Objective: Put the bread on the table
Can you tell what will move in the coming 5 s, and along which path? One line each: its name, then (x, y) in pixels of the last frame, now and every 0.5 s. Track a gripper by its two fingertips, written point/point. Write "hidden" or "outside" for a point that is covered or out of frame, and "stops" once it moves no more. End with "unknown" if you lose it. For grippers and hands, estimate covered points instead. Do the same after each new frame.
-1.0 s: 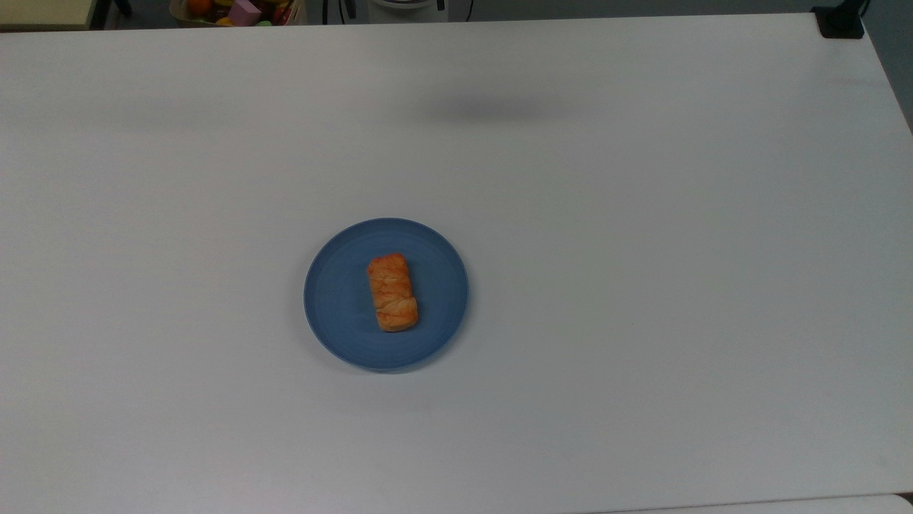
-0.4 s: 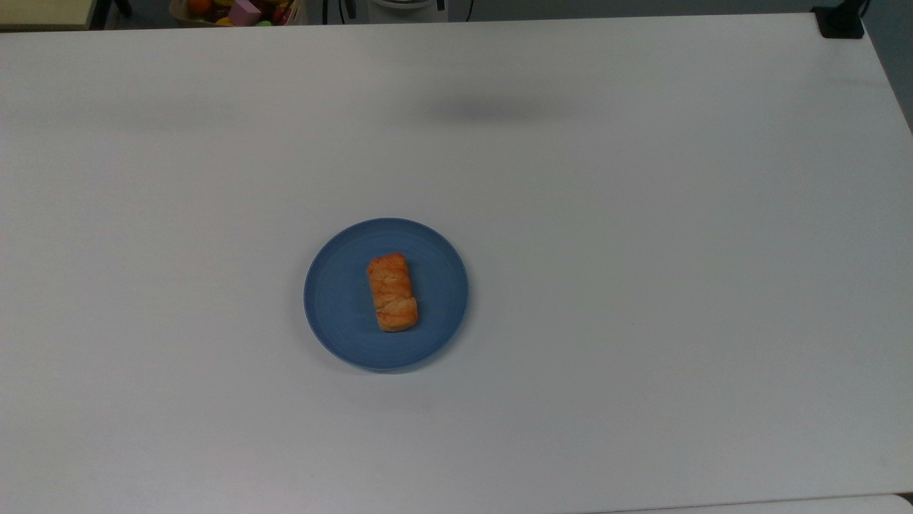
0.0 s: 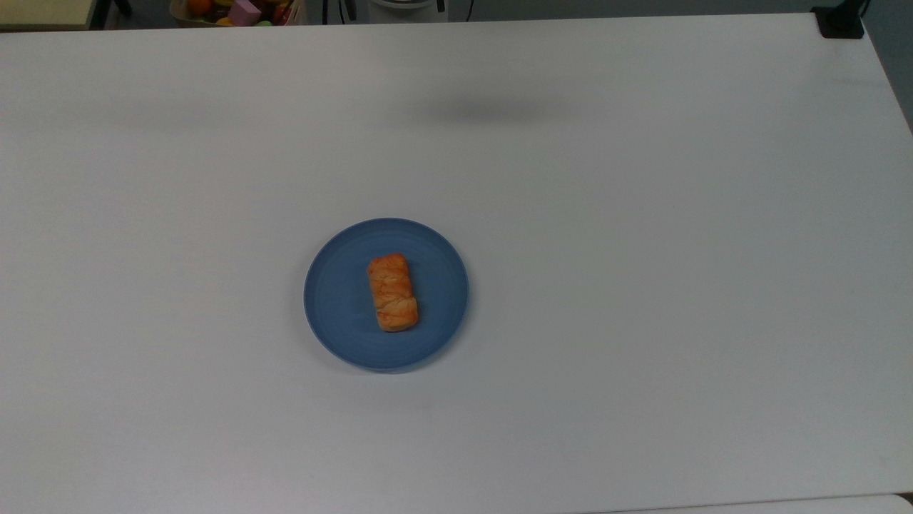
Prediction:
golden-brown bread: (392, 293) (392, 293) (392, 293) (392, 293) (392, 293) (392, 293) (391, 294) (391, 294) (388, 284) (409, 197) (474, 107)
gripper: (356, 15)/(436, 7) (363, 41)/(439, 33) (348, 111)/(426, 105) (345, 217)/(417, 213) (351, 275)/(417, 270) (354, 291)/(417, 285) (362, 294)/(416, 288) (379, 295)/(403, 293) (378, 291)/(399, 289) (382, 203)/(406, 200) (461, 82)/(484, 76)

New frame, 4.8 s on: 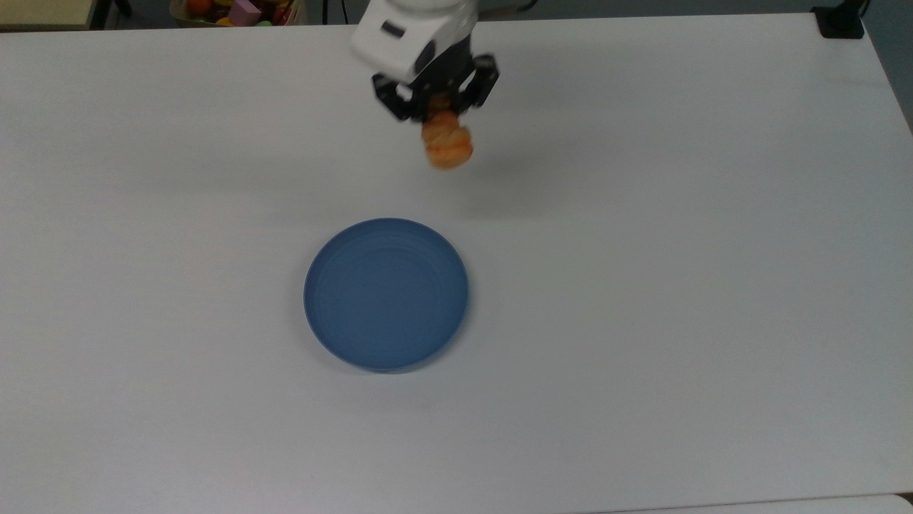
golden-brown bread: (444, 127) (528, 70) (608, 20) (627, 59) (641, 99) (635, 106) stops
gripper: (428, 127)/(453, 123) (516, 35)/(539, 26) (596, 21)/(616, 11) (639, 57)/(658, 49) (630, 100)/(649, 94) (618, 111)/(653, 102) (613, 110)/(665, 96) (562, 83)/(624, 80) (440, 22)/(512, 32) (378, 1)/(455, 4) (353, 21)/(431, 18)

